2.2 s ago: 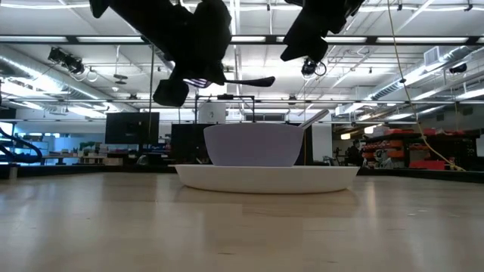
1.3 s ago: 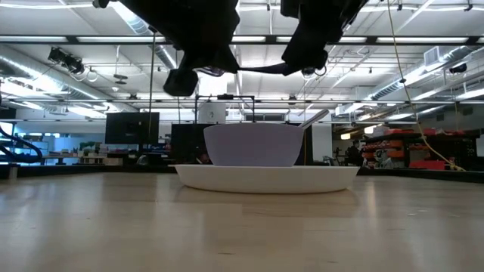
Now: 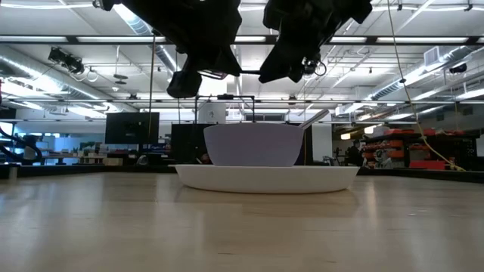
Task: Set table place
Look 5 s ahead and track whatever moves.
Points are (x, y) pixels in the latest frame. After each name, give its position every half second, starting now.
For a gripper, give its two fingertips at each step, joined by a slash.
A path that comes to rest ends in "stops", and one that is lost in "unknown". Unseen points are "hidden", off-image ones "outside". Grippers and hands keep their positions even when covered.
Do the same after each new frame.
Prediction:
fork with teal handle: (247, 73) (253, 77) (255, 73) (263, 63) (310, 71) (364, 113) (397, 146) (383, 161) (366, 169) (357, 179) (358, 182)
robot's left gripper: (239, 70)/(239, 71) (240, 71)/(240, 71) (244, 66)/(241, 74) (239, 47)/(237, 55) (220, 30)/(220, 31) (211, 3)/(211, 3) (211, 15)/(211, 15) stops
robot's right gripper: (263, 73)/(262, 81) (268, 86)/(268, 87) (268, 85)/(268, 85) (276, 73)/(276, 73) (331, 78)/(331, 78) (399, 130)/(399, 130) (405, 149)/(405, 149) (389, 160)/(390, 160) (373, 165)/(374, 166) (374, 167)/(380, 172) (380, 161)/(380, 162)

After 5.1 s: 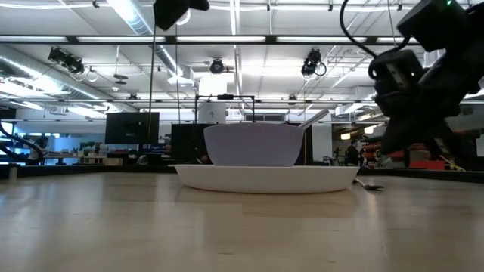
robot's left gripper: (208, 8)/(208, 8) outside (164, 10)/(164, 10) (143, 26)/(143, 26) (113, 18)/(113, 18) (117, 36)/(117, 36) (127, 72)/(127, 72) stops
robot's right gripper: (379, 153)/(380, 154) (352, 70)/(352, 70) outside outside outside outside (400, 18)/(400, 18) (395, 35)/(395, 35) stops

